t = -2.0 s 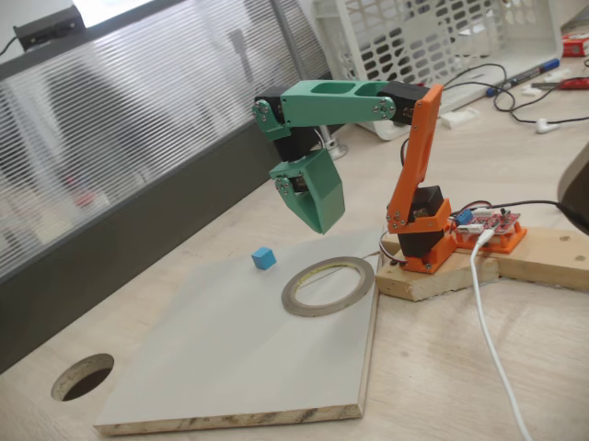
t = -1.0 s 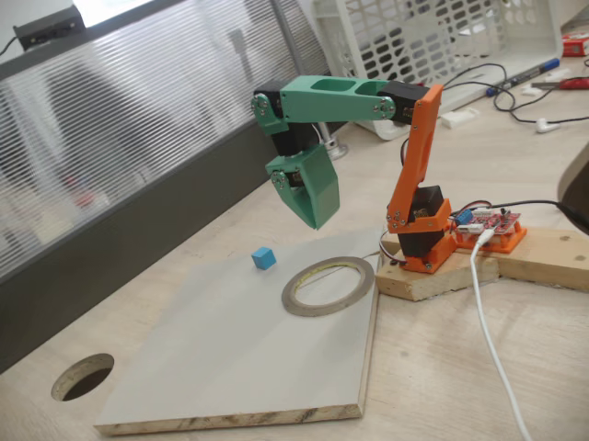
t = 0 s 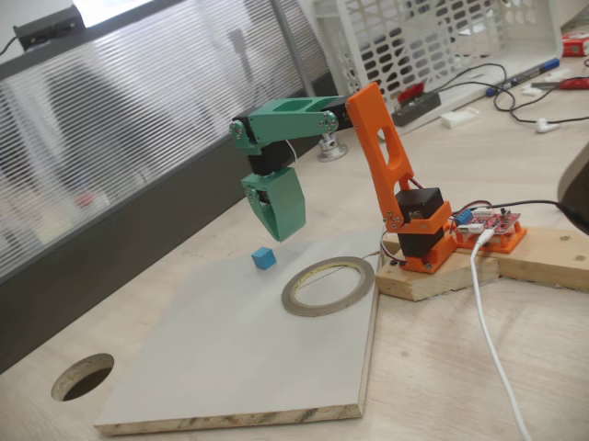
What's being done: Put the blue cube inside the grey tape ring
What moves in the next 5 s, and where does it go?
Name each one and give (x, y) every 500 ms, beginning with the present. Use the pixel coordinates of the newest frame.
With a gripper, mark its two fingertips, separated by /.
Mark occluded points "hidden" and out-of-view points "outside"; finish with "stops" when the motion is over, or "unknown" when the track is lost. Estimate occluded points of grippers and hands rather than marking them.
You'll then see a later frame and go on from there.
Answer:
gripper: (292, 248)/(293, 247) (271, 257)/(272, 256) (270, 259)/(271, 258) (270, 259)/(271, 259) (272, 261)/(285, 251) (274, 248)/(329, 206) (290, 271)/(342, 223) (281, 268)/(334, 221) (274, 265)/(322, 226) (286, 283)/(306, 265) (287, 283)/(306, 266)

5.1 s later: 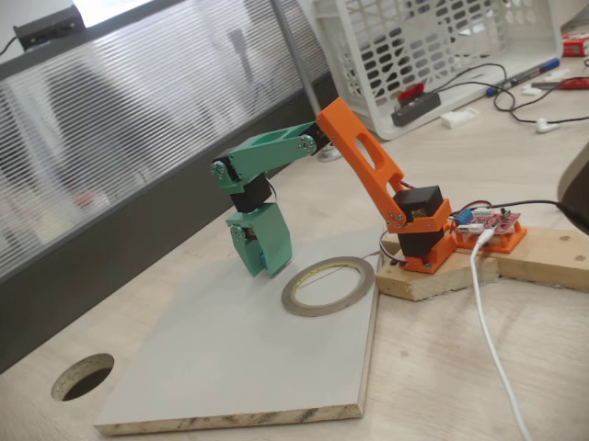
blue cube: (264, 258) (270, 258) hidden hidden (321, 249) (327, 253) (327, 255) (323, 254) (321, 263) (321, 270) (321, 270)
gripper: (287, 283)/(306, 266) (286, 282)/(292, 277) (259, 246)/(266, 241) (282, 249)/(288, 244) (324, 271)/(329, 265) (331, 282)/(336, 276) (331, 282)/(336, 276) (330, 281)/(335, 276) (330, 270)/(369, 226) (331, 262)/(375, 212) (315, 222)/(363, 177)

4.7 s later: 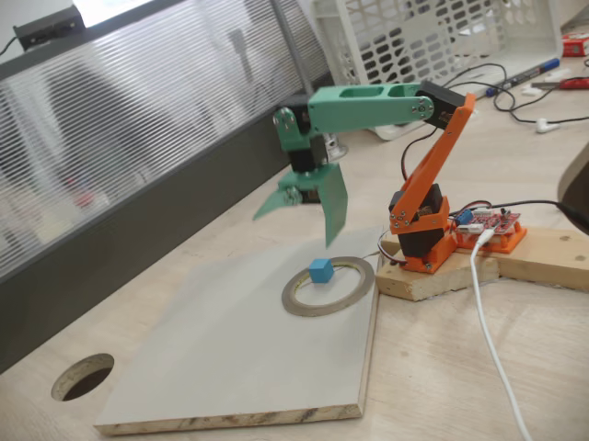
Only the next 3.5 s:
gripper: (322, 240)/(367, 192) (317, 222)/(364, 177) (326, 241)/(337, 229) (325, 249)/(326, 247) stops

